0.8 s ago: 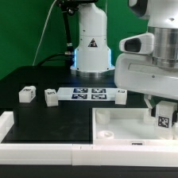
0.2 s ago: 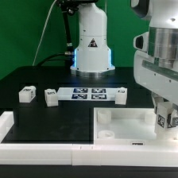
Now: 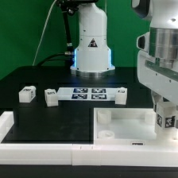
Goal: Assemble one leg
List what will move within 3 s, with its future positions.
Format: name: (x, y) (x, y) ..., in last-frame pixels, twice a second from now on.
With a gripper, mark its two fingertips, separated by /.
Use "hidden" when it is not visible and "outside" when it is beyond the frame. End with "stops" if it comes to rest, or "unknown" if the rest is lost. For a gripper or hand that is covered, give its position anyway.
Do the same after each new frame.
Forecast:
white table leg with tags: (166, 120) (166, 120) (166, 120) (163, 119) (160, 119) (149, 118) (145, 117)
white square tabletop: (133, 129) (133, 129) (133, 128) (131, 127) (129, 126) (120, 124) (118, 125)
gripper: (160, 114)/(176, 124) (154, 114)/outside (155, 117)/outside (159, 119)/outside (158, 118)/(174, 120) (140, 113)/(152, 120) (132, 109)/(153, 123)

